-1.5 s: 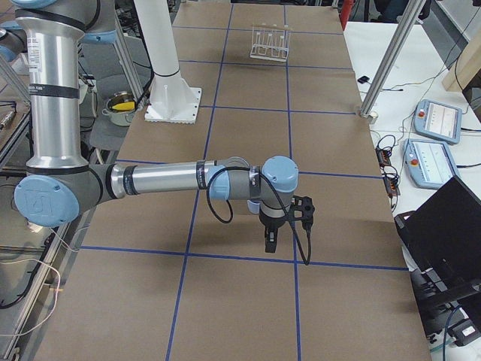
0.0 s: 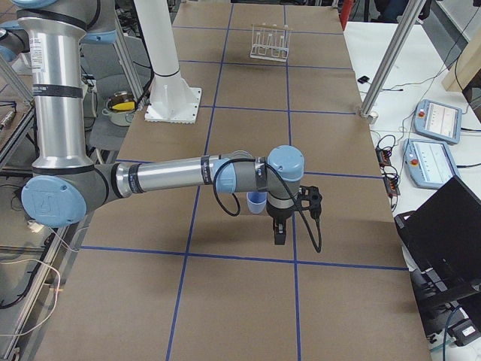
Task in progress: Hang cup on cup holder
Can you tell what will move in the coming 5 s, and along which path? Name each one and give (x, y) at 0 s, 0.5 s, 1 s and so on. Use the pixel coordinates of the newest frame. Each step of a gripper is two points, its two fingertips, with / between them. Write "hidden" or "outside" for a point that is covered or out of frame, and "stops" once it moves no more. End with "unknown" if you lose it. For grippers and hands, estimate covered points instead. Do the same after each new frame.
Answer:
robot's left gripper: (269, 2)/(270, 8) (274, 7)/(274, 13) (276, 9)/(275, 14) (275, 8)/(274, 14) (274, 9)/(273, 14) (273, 10)/(273, 15) (273, 10)/(273, 15) (273, 10)/(273, 15) (278, 12)/(278, 15) (280, 21)/(280, 20) (274, 25)/(274, 17)
robot's right gripper: (277, 214)/(278, 240) (283, 197)/(287, 221) (276, 189)/(282, 213) (261, 192)/(268, 214) (257, 199)/(264, 220) (255, 200)/(261, 220) (260, 200)/(262, 207) (263, 175)/(263, 176) (276, 122)/(276, 123) (267, 92)/(267, 93) (253, 75)/(254, 76)

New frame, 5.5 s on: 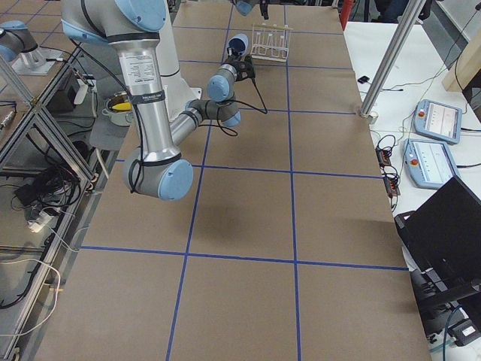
light blue cup: (238, 44) (234, 36) (231, 29) (231, 28) (232, 28) (231, 28) (231, 28) (249, 23) (268, 19) (282, 14) (291, 10)
robot's left gripper: (259, 29)/(261, 14) (248, 32)/(251, 14) (238, 39)/(243, 21) (230, 44)/(234, 26) (227, 43)/(232, 25) (227, 42)/(230, 29) (225, 41)/(229, 27) (238, 37)/(241, 24) (260, 30)/(261, 19) (280, 23)/(280, 17) (284, 15)/(284, 15)
robot's right gripper: (240, 54)/(240, 55) (233, 43)/(233, 44) (232, 41)/(233, 42) (233, 41)/(234, 42) (235, 41)/(235, 42) (234, 37)/(237, 44) (235, 37)/(242, 57) (259, 66)/(266, 87) (290, 101)/(299, 121) (310, 144)/(319, 162) (301, 175)/(308, 195)

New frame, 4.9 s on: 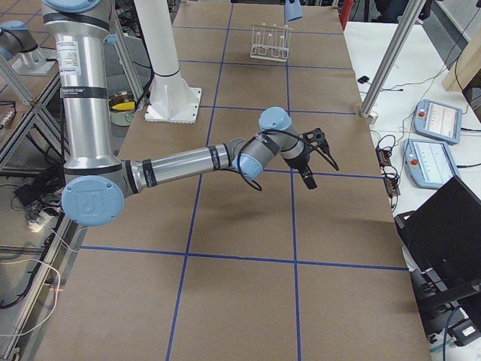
light blue cup: (293, 10) (285, 9) (284, 14) (285, 19) (285, 23) (285, 27) (284, 35) (281, 47) stops
robot's left gripper: (285, 16)/(284, 15) (278, 14)/(277, 17) (276, 18)/(276, 23) (278, 23)/(278, 29) (278, 27)/(278, 33) (277, 31)/(278, 37) (278, 36)/(278, 42) (276, 32)/(276, 40) (273, 18)/(270, 27) (267, 3)/(265, 11) (263, 5)/(261, 12)
robot's right gripper: (306, 168)/(314, 187) (285, 188)/(289, 210) (277, 194)/(277, 217) (278, 193)/(279, 215) (277, 195)/(277, 216) (275, 197)/(275, 219) (275, 197)/(274, 219) (274, 197)/(273, 220) (265, 205)/(263, 228) (257, 215)/(253, 238) (257, 221)/(250, 245)

